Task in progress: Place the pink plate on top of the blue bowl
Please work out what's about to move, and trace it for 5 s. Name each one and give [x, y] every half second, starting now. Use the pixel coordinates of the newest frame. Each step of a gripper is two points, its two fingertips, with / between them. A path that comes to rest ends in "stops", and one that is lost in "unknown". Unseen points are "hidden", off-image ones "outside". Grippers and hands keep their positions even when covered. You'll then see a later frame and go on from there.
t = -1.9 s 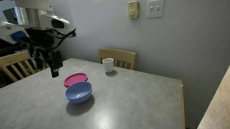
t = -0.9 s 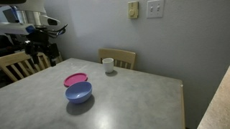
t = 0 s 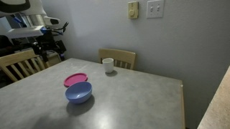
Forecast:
gripper: [63, 60]/[48, 61] [67, 60]/[54, 63] [69, 70]/[56, 73] [69, 70]/[56, 73] [70, 74]/[57, 76] [71, 77]/[58, 78] [70, 80]/[57, 81] [70, 82]/[58, 82] [69, 82]/[61, 82] [68, 82]/[63, 82] [67, 81]/[66, 81]

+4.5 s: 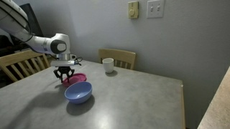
gripper: [68, 82]/[63, 82] [67, 81]/[66, 81] [66, 78]/[64, 78] [57, 68]/[56, 69] [61, 64]/[56, 65] [66, 70]/[56, 71] [60, 80]/[51, 78] [61, 81]/[52, 79] [65, 80]/[55, 79] [71, 79]/[59, 80] [73, 79]/[62, 80]

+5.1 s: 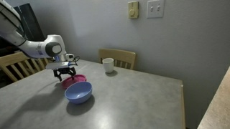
pink plate: [74, 82] [76, 81] [77, 80] [78, 79] [73, 73] [70, 74] [67, 79] [65, 84] [68, 83] [71, 85] [72, 88]
gripper: [73, 79]/[62, 81] [73, 80]/[64, 81] [70, 81]/[67, 81] [69, 80]/[68, 81] [64, 75]/[63, 75] [61, 69]/[59, 69] [61, 75]/[60, 75] [57, 79]/[56, 80] [59, 76]/[58, 76] [62, 77]/[61, 77] [63, 81]/[62, 81]

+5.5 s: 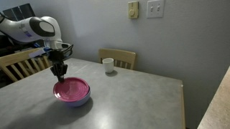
pink plate: [71, 90] [71, 86] [69, 82] [68, 88] [66, 91] [65, 93] [67, 94] [70, 91] [74, 91] stops
gripper: [63, 82]/[61, 82] [63, 79]/[62, 79] [61, 75]/[60, 76] [60, 81]/[59, 81] [60, 83]/[59, 84] [59, 85]/[58, 85] [61, 85]/[60, 85] [65, 83]/[64, 83] [68, 85]/[67, 85] [68, 85]/[67, 85] [69, 83]/[65, 85]

